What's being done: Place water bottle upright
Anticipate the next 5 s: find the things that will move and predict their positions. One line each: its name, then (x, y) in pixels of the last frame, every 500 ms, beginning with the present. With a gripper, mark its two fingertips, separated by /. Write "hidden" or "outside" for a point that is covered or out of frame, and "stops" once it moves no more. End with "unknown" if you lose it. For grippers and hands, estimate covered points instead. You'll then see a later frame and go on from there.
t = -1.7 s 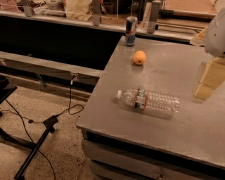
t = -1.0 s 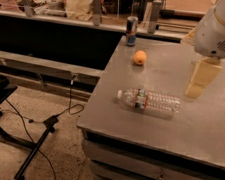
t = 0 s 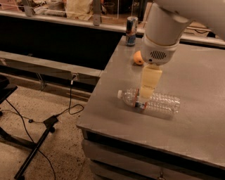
clear plastic water bottle: (149, 101) (149, 101) (149, 101) (149, 101) (149, 101) (149, 101) (150, 102) (151, 102) (154, 96) (157, 88) (156, 79)
robot gripper with yellow fingers: (143, 101)/(148, 50) (137, 102)/(142, 54) (131, 107)/(137, 61) (125, 114)/(131, 71) (118, 121)/(126, 80) (120, 114)/(125, 86) (122, 107)/(124, 92) (124, 104)/(125, 96) (125, 98)/(126, 89) (125, 88)/(128, 78) (124, 76)/(126, 67)

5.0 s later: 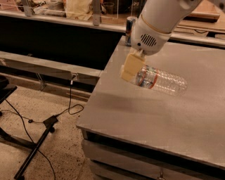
clear plastic water bottle: (156, 79) (148, 79) (140, 78) (135, 79) (135, 82) (132, 82) (128, 83) (126, 84) stops
robot gripper with yellow fingers: (124, 76)/(126, 67) (121, 74)/(122, 64) (119, 72)/(118, 61) (118, 70)/(116, 58) (120, 69)/(119, 57) (117, 69)/(116, 58) (114, 70)/(113, 59) (112, 70)/(111, 59) stops

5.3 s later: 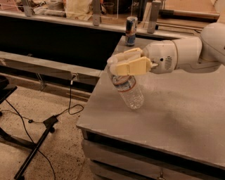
clear plastic water bottle: (126, 84) (126, 84) (124, 68) (123, 46) (126, 41) (130, 47) (132, 64) (130, 69) (130, 73) (130, 76) (130, 76)
robot gripper with yellow fingers: (112, 70)/(111, 59) (112, 70)/(111, 59) (112, 51)/(112, 40) (113, 25)/(114, 14) (117, 16)/(118, 6) (122, 22)/(124, 12) (127, 40)/(129, 31) (125, 48)/(129, 39) (127, 56)/(130, 46) (129, 65)/(130, 50) (132, 76)/(130, 47)

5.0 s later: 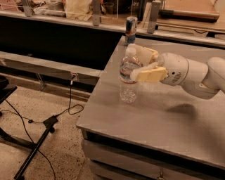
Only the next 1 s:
robot gripper with yellow fingers: (132, 76)/(130, 47) (146, 76)/(139, 36) (166, 62)/(154, 15)

